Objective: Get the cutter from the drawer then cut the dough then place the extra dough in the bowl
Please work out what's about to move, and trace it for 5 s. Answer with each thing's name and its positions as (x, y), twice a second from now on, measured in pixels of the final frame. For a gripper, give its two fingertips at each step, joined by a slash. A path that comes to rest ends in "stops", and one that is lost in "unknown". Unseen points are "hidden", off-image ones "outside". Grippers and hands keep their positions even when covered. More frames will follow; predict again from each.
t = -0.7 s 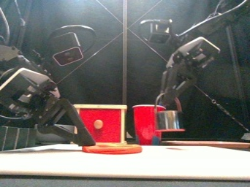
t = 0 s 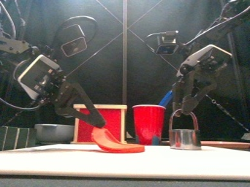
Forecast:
red dough ring: (116, 142) (104, 144) (92, 146) (90, 146) (90, 146) (90, 146) (98, 85) (64, 93) (57, 118) (59, 116) hidden
left gripper: (102, 126)/(105, 124) (106, 116)/(108, 112) (109, 105)/(112, 100) (102, 121)/(106, 118) (93, 145)/(97, 144) (95, 145)/(97, 144) (100, 71)/(102, 68) (65, 80)/(67, 79) (59, 105)/(61, 103) (54, 105)/(63, 102) (59, 98)/(65, 91)
right gripper: (177, 115)/(185, 113) (174, 113)/(182, 111) (171, 110)/(178, 109) (169, 112)/(176, 110) (168, 114)/(174, 113) (166, 116)/(172, 115) (159, 107)/(164, 107) (124, 68)/(126, 70) (120, 68)/(123, 71) (120, 69)/(123, 72) (116, 66)/(119, 69)

